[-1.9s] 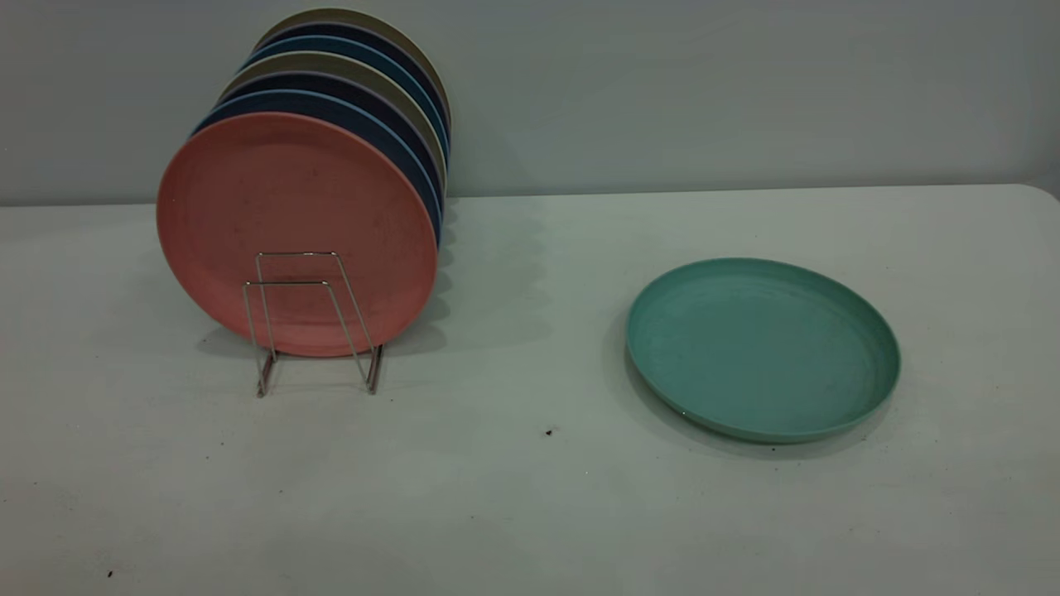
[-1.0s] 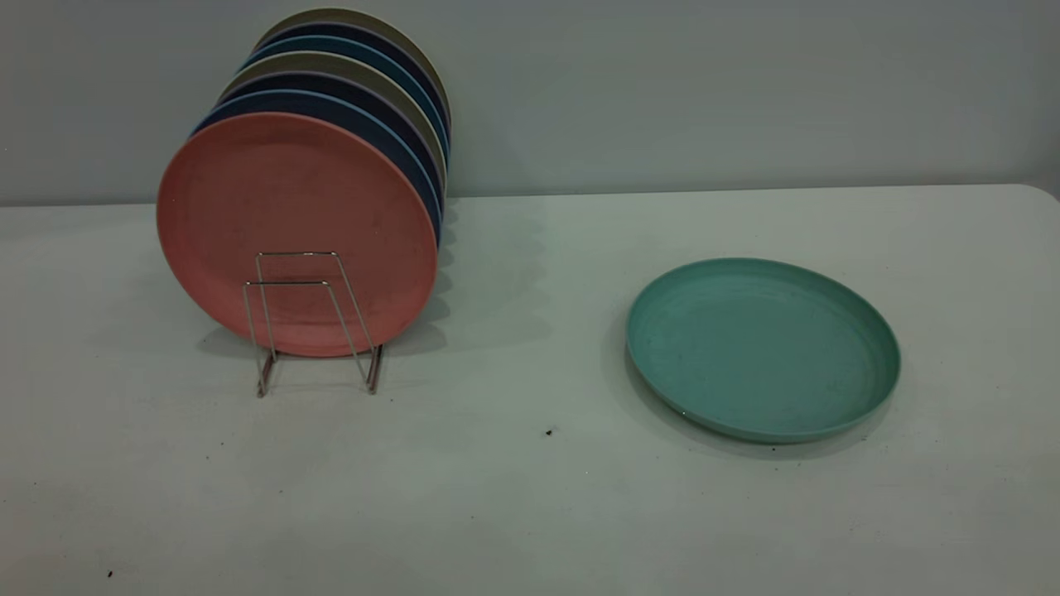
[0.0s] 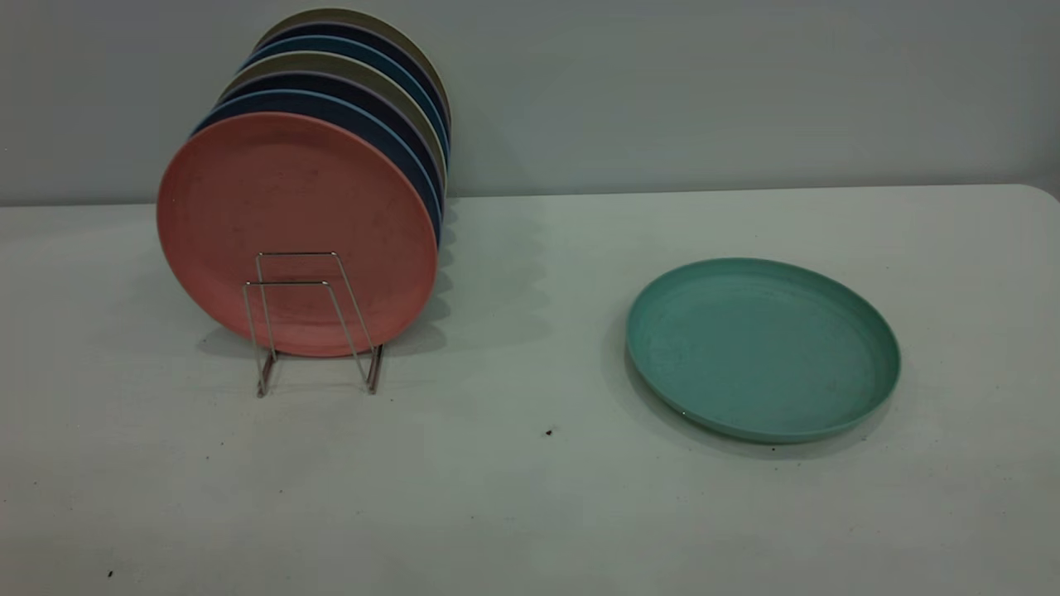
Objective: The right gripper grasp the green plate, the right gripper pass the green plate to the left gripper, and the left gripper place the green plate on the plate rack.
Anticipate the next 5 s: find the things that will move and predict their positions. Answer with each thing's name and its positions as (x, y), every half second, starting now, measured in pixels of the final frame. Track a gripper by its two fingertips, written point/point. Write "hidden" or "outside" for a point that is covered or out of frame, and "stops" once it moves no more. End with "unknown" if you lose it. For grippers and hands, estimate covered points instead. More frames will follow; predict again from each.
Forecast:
green plate: (764, 349) (764, 349) (764, 349) (764, 349) (764, 349) (764, 349) (764, 349) (762, 349) (746, 349) (720, 336) (658, 318)
robot's left gripper: outside outside outside outside outside outside outside outside outside (11, 202)/(67, 183) (215, 236)/(258, 208)
robot's right gripper: outside outside (1010, 188)/outside (819, 292)/(851, 318) (905, 292)/(939, 310) (907, 312)/(937, 327) (882, 328)/(911, 343) (869, 335)/(898, 349) (832, 350)/(858, 362) (871, 332)/(872, 332) (789, 286)/(790, 287)

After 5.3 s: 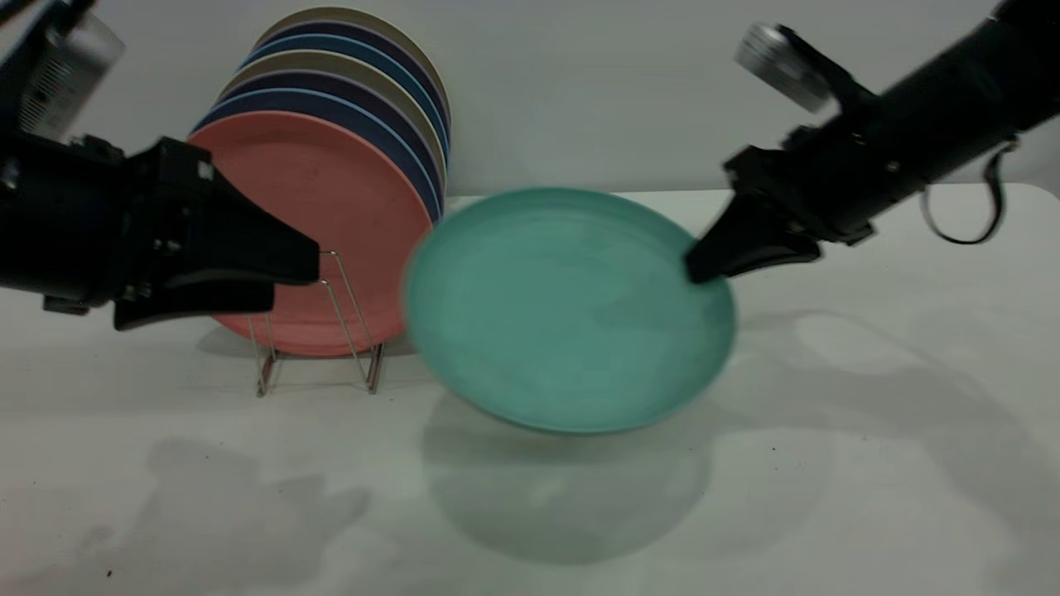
green plate: (570, 311) (443, 278) (372, 289) (338, 299) (286, 233) (207, 127) (223, 108) (240, 133) (254, 173) (268, 213) (282, 254)
robot's left gripper: (273, 293)/(313, 266) (282, 304)/(321, 276) (296, 292)/(305, 285) (268, 250)/(279, 249) (221, 184)/(222, 195) (185, 28)/(184, 42) (201, 10)/(201, 23) (219, 59)/(220, 72) (237, 123)/(237, 136) (249, 173)/(249, 184) (250, 165)/(249, 196)
robot's right gripper: (697, 269)/(698, 269) (575, 231)/(576, 232) (541, 225)/(551, 232) (619, 223)/(651, 236) (782, 276)/(819, 270) (812, 281)/(851, 270) stops

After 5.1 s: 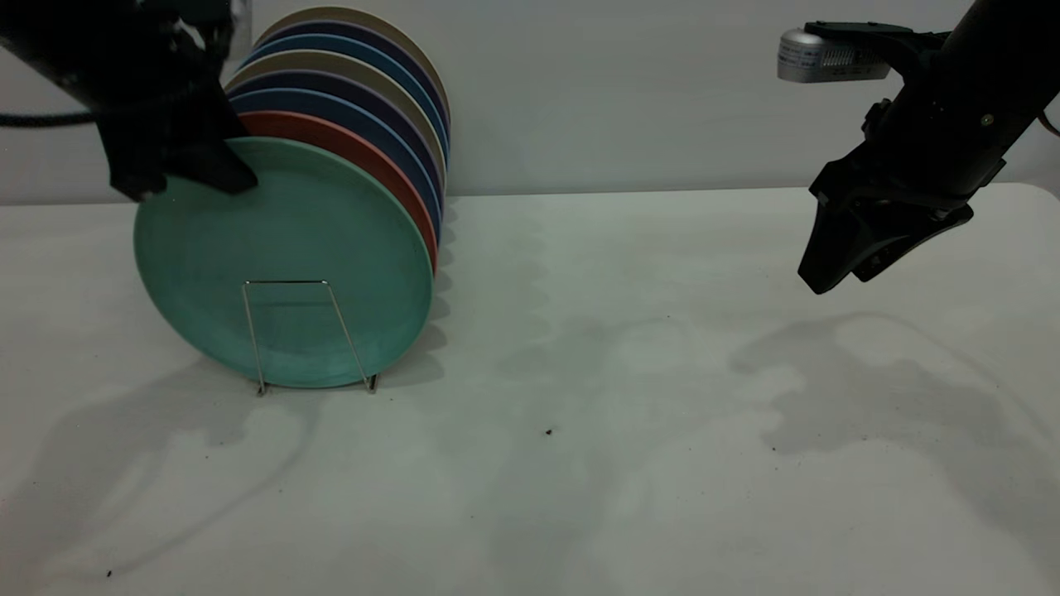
robot's left gripper: (248, 153)/(247, 184) (226, 140)/(219, 173) (145, 88)/(148, 120) outside outside outside outside outside outside outside outside
robot's right gripper: (812, 280)/(852, 270) (812, 280)/(852, 270) (812, 280)/(852, 270) (881, 281)/(927, 269) outside outside outside outside outside outside outside

